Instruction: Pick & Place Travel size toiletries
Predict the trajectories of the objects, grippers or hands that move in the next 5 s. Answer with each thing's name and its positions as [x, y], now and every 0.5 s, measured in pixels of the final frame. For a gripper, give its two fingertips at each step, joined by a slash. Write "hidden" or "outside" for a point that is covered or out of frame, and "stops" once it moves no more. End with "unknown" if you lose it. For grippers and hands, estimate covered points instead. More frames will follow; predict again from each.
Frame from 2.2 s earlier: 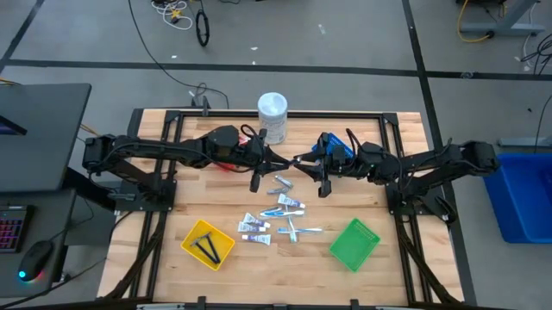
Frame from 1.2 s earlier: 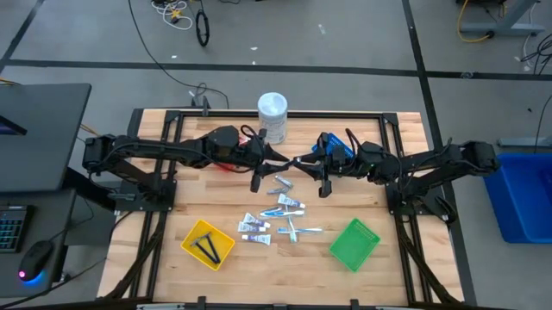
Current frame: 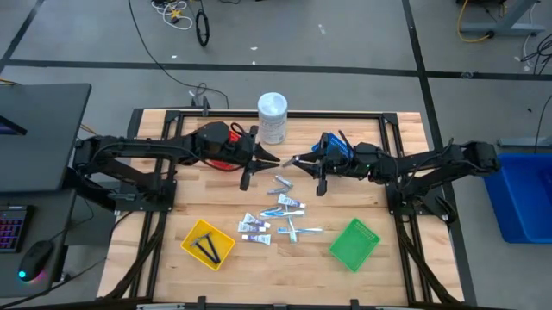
silver nail clipper: [290, 162] [301, 154] [315, 147] [330, 146] hidden hidden hidden hidden hidden hidden hidden
robot's left gripper: [280, 161]/[279, 165] [272, 156]/[272, 156] [271, 154]/[271, 154] stops
robot's right gripper: [293, 162]/[293, 158] [302, 155]/[303, 151] [312, 145]/[314, 142] [328, 144]/[330, 142] [333, 148]/[335, 145] [335, 152]/[337, 149] [335, 154]/[338, 151] [334, 156]/[339, 149] [333, 156]/[339, 148] [324, 152]/[327, 148] [317, 152]/[317, 151]

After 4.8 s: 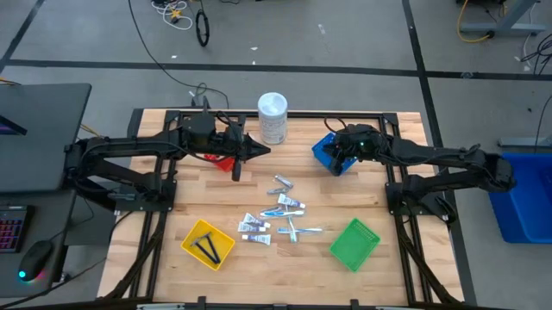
robot's left gripper: [271, 151]/[271, 151] [271, 151]/[271, 151] [270, 153]/[270, 153] [259, 148]/[259, 149] stops
robot's right gripper: [321, 150]/[323, 147] [309, 161]/[309, 160] [307, 173]/[307, 173] [303, 173]/[303, 173] [297, 179]/[297, 178] [292, 187]/[295, 180] [291, 187]/[296, 178] [291, 186]/[295, 175] stops

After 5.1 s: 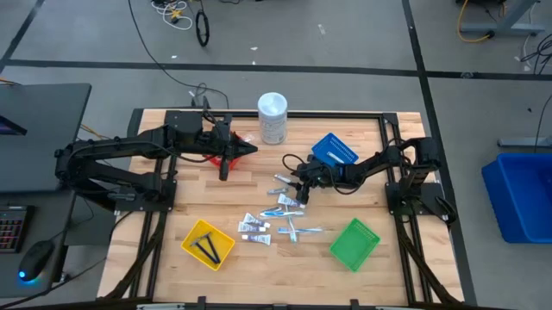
silver nail clipper: [284, 179] [284, 179] [284, 179] [283, 181] [280, 180] [288, 171] [307, 162] [325, 153] [333, 157] [331, 164] [331, 164]
robot's right gripper: [289, 184]/[292, 175] [288, 186]/[291, 176] [289, 186]/[291, 180] [288, 187]/[289, 184] [286, 185]/[286, 182] [294, 175]/[295, 172] [314, 162]/[316, 159] [330, 158]/[332, 155] [335, 156]/[339, 150] [324, 160]/[330, 151] [314, 164]/[318, 156]

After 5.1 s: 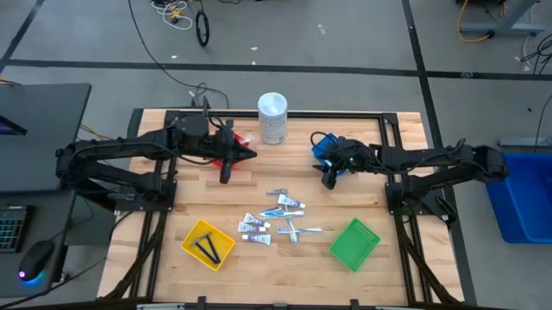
robot's right gripper: [313, 166]/[317, 158] [308, 172]/[311, 163] [301, 189]/[303, 179] [296, 200]/[298, 188] [293, 199]/[294, 187] [293, 203]/[294, 191] [294, 210]/[295, 199] [295, 210]/[296, 199] [295, 207]/[296, 201] [295, 208]/[296, 203] [292, 210]/[292, 206]

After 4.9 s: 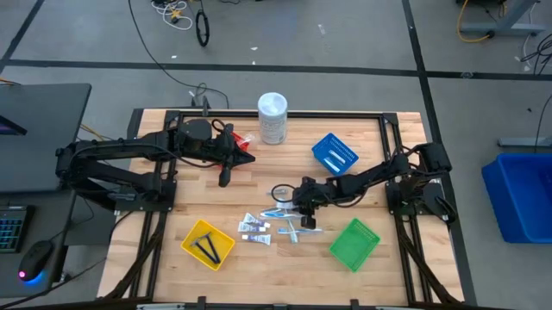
small toothpaste tube: [289, 204] [288, 202] [289, 199] [305, 206] [342, 236] [353, 245] [354, 251] stops
robot's left gripper: [255, 159]/[255, 160] [255, 159]/[255, 160] [255, 159]/[255, 159] [255, 158]/[255, 159] [256, 158]/[256, 159] [256, 158]/[256, 159] [256, 158]/[256, 159] [256, 158]/[256, 159] [255, 162]/[255, 163] [253, 169]/[253, 170] [252, 179]/[251, 179]
robot's right gripper: [293, 210]/[294, 206] [290, 207]/[290, 203] [288, 204]/[288, 200] [310, 202]/[310, 198] [353, 236]/[350, 233] [367, 244]/[360, 238] [348, 237]/[340, 224] [311, 205]/[309, 194] [291, 185]/[291, 176] [292, 188]/[293, 180] [292, 189]/[293, 180]

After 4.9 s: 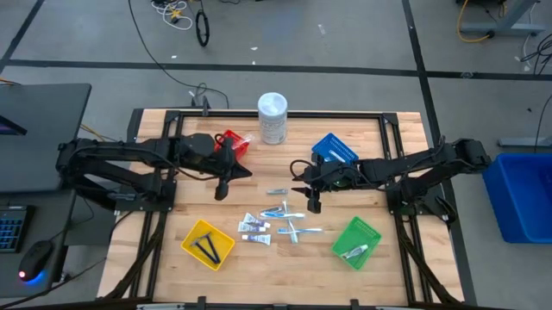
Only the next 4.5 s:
robot's left gripper: [252, 175]/[252, 176] [253, 185]/[253, 185] [254, 181]/[254, 182] [259, 176]/[259, 176] [264, 180]/[264, 180] [265, 171]/[266, 175] [265, 172]/[266, 180] [265, 177]/[267, 185] [276, 182]/[277, 190] [273, 187]/[274, 195]

